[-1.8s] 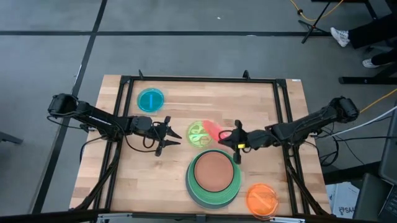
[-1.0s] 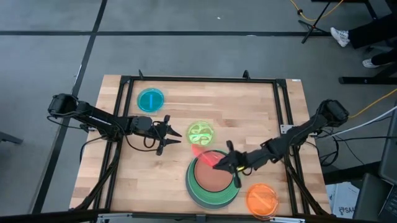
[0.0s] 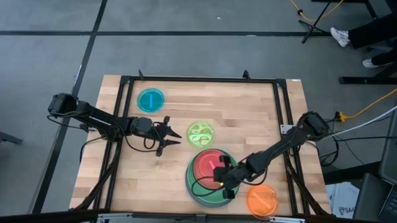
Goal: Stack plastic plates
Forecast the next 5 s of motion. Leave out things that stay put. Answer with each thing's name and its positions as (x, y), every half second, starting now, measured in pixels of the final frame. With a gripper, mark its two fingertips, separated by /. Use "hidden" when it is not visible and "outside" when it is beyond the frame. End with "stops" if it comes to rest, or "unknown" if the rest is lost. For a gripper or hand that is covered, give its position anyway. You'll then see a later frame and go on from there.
robot's right gripper: (214, 180)/(214, 180) (215, 183)/(214, 178) (212, 174)/(211, 167) (207, 140)/(209, 134) (207, 125)/(211, 121) (207, 129)/(211, 124) (208, 127)/(210, 125) (205, 121)/(205, 121) (203, 117)/(203, 117) (205, 113)/(205, 113) (209, 127)/(209, 127)

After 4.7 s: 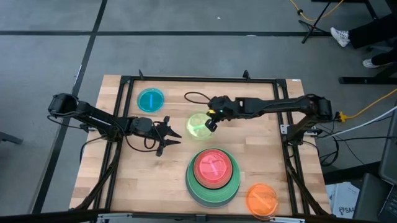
translucent lime green plate: (200, 126) (204, 144) (209, 163) (211, 169) (210, 173) stops
robot's right gripper: (207, 115)/(207, 115) (211, 140)/(211, 140) (212, 156)/(213, 156) (214, 152)/(214, 152) (212, 158)/(213, 156) (217, 162)/(218, 155) (229, 174)/(230, 167) (246, 183)/(248, 176) (264, 190)/(266, 184) stops

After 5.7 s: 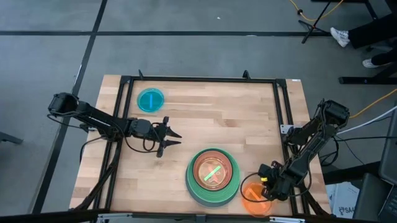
translucent orange plate: (257, 199) (255, 207) (247, 211) (225, 195) (212, 173) stops
robot's left gripper: (182, 138)/(181, 143) (182, 138)/(182, 142) (182, 138)/(182, 142) (182, 138)/(182, 142) (182, 138)/(182, 142) (182, 139)/(181, 143) (182, 138)/(181, 143) (182, 139)/(181, 143) (170, 123)/(171, 127) (161, 107)/(164, 112) (156, 106)/(159, 111)
robot's right gripper: (263, 184)/(263, 184) (261, 192)/(261, 192) (253, 196)/(253, 196) (232, 180)/(232, 180) (223, 161)/(223, 161) (220, 161)/(220, 161) (220, 162)/(221, 161) (221, 159)/(223, 154) (226, 154)/(229, 147) stops

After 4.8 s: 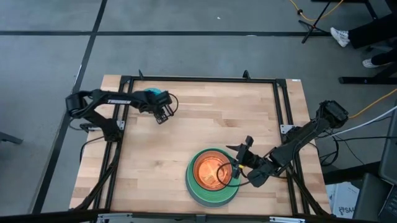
translucent teal plate: (150, 100) (150, 100) (150, 99) (160, 103) (176, 122) (190, 142) (204, 162) (212, 171) stops
robot's left gripper: (157, 106)/(160, 111) (157, 105)/(160, 110) (158, 106)/(159, 108) (164, 113)/(164, 113) (172, 132)/(172, 133) (183, 151)/(183, 151) (193, 172)/(192, 172) (200, 181)/(200, 181) (202, 178)/(199, 182) (192, 171)/(189, 176) (179, 156)/(178, 161)

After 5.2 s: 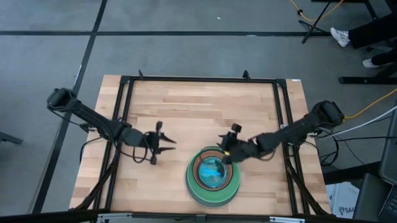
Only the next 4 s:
robot's left gripper: (177, 144)/(176, 149) (174, 129)/(174, 134) (166, 124)/(166, 128) (161, 122)/(161, 126) (157, 120)/(157, 124) stops
robot's right gripper: (217, 143)/(219, 137) (218, 126)/(220, 120) (230, 121)/(231, 116) (243, 122)/(243, 122) (249, 119)/(249, 119) stops

